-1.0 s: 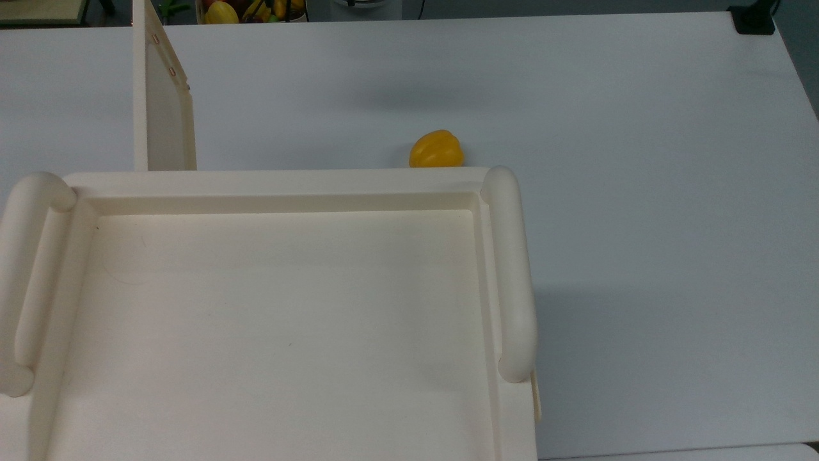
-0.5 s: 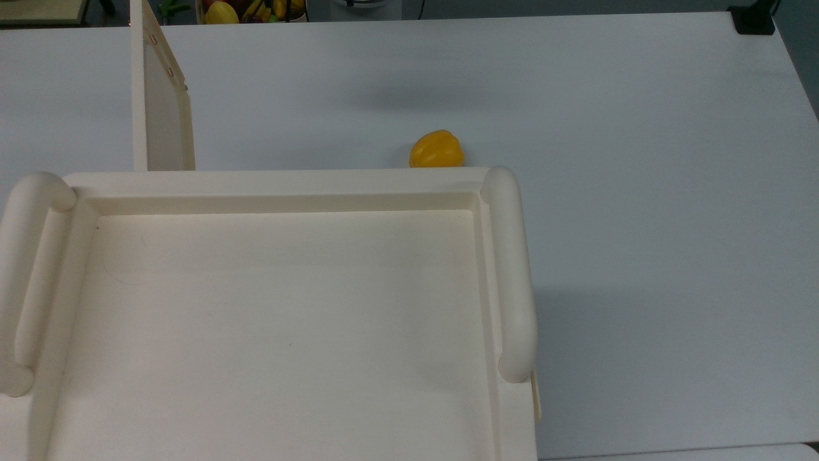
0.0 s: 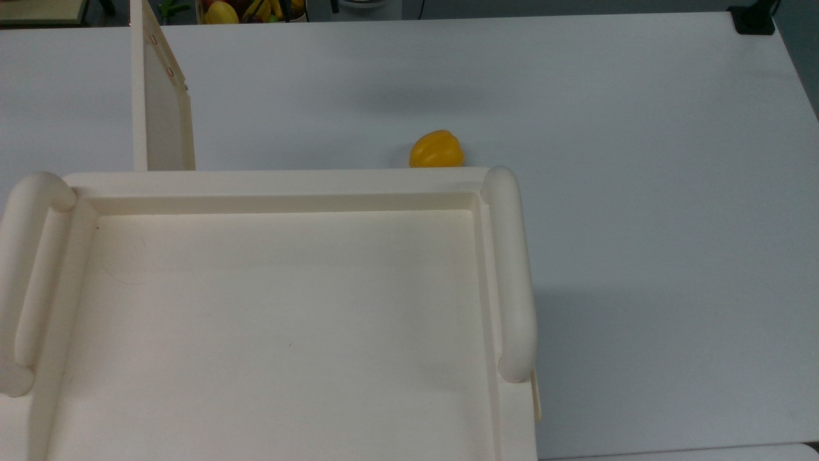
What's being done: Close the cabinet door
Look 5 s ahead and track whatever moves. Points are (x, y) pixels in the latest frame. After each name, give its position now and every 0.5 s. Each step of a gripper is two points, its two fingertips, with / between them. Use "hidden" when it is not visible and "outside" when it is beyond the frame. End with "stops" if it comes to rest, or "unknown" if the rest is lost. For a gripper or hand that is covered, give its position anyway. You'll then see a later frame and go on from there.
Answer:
cream cabinet door: (166, 129) (166, 129) (166, 129) (166, 129) (166, 129) (166, 129) (182, 129) (222, 134) (246, 140) hidden hidden
black two-finger gripper: outside outside outside outside (43, 65)/(54, 63) (70, 85)/(80, 83) (123, 110)/(133, 107) (191, 139)/(200, 137) (229, 172)/(238, 170) (248, 202)/(257, 202) (257, 212)/(266, 212)

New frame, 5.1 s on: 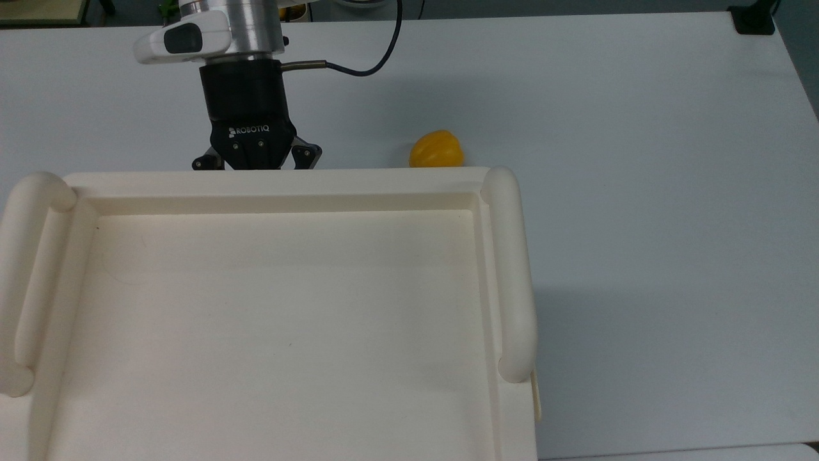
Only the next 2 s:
black two-finger gripper: (257, 213)/(266, 213) (250, 203)/(259, 203) (250, 158)/(277, 155) (198, 37)/(274, 32) outside

